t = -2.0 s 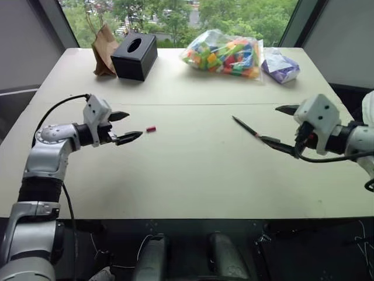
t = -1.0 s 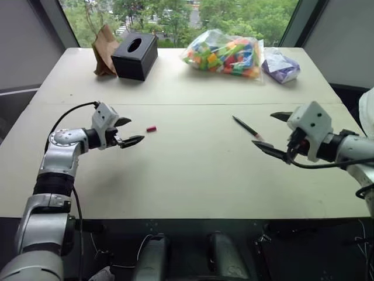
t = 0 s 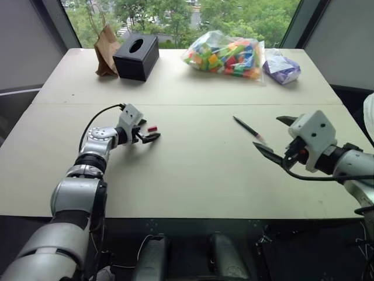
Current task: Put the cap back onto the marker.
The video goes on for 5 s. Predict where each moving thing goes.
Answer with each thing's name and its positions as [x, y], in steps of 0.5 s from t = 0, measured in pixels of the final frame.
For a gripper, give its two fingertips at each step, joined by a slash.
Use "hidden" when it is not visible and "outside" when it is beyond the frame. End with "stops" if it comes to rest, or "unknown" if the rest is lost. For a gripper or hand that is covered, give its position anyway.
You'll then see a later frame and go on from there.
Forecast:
red marker cap: [151, 129] [152, 129] [170, 132] [169, 143] [165, 143] [164, 141] [167, 139] [178, 139] [185, 140] [186, 144] [188, 145]
black marker: [248, 129] [248, 129] [248, 129] [248, 129] [248, 129] [248, 130] [242, 133] [232, 140] [225, 145] [224, 146] [221, 146]
left gripper: [147, 121]/[161, 134] [155, 126]/[157, 130] [174, 129]/[176, 133] [174, 140]/[175, 144] [169, 140]/[171, 145] [169, 138]/[171, 142] [172, 136]/[174, 140] [183, 137]/[184, 141] [190, 138]/[191, 143] [191, 142]/[191, 147] [193, 143]/[193, 148]
right gripper: [276, 118]/[252, 142] [278, 117]/[254, 142] [264, 119]/[244, 140] [255, 115]/[239, 129] [257, 121]/[240, 131] [252, 123]/[238, 132] [241, 130]/[238, 133] [231, 138]/[230, 142] [224, 143]/[224, 148] [223, 144]/[222, 148] [221, 144]/[220, 149]

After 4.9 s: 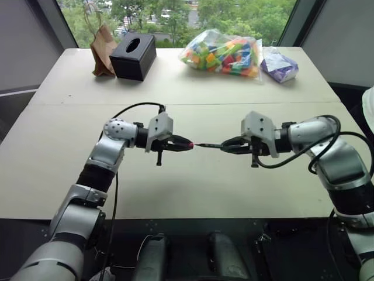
red marker cap: [188, 145] [188, 145] [188, 146] [188, 149] [188, 153] [187, 153] [186, 150] stops
black marker: [221, 146] [220, 146] [218, 148] [215, 150] [212, 153] [211, 153] [209, 151] stops
left gripper: [193, 143]/[193, 148] [193, 143]/[193, 148] [193, 144]/[193, 149] [193, 148]/[193, 152] [193, 151]/[192, 156] [193, 151]/[192, 156] [192, 148]/[192, 153] [190, 149]/[190, 153] stops
right gripper: [221, 144]/[220, 149] [220, 144]/[219, 149] [218, 145]/[218, 150] [216, 148]/[216, 153] [214, 151]/[214, 156] [213, 151]/[213, 156] [212, 149]/[212, 153] [210, 149]/[209, 154] [208, 150]/[207, 154] stops

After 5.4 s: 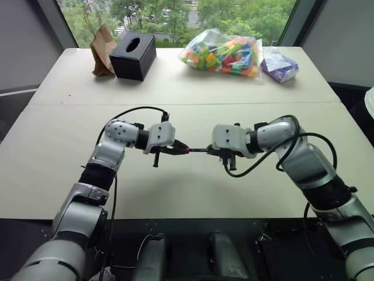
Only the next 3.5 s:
red marker cap: [184, 150] [184, 152] [184, 155] [202, 148] [262, 117] [283, 122] [295, 136] [300, 142]
black marker: [207, 150] [206, 152] [206, 154] [223, 150] [275, 131] [292, 139] [301, 153] [304, 159]
left gripper: [189, 148]/[189, 152] [195, 142]/[195, 156] [202, 136]/[201, 160] [199, 132]/[199, 159] [190, 123]/[196, 148] [190, 121]/[197, 146] [192, 121]/[199, 145] [193, 122]/[201, 146]
right gripper: [207, 148]/[206, 153] [206, 149]/[206, 155] [204, 152]/[204, 157] [223, 148]/[223, 152] [277, 132]/[273, 135] [294, 139]/[287, 141] [303, 152]/[293, 153] [311, 157]/[292, 157]

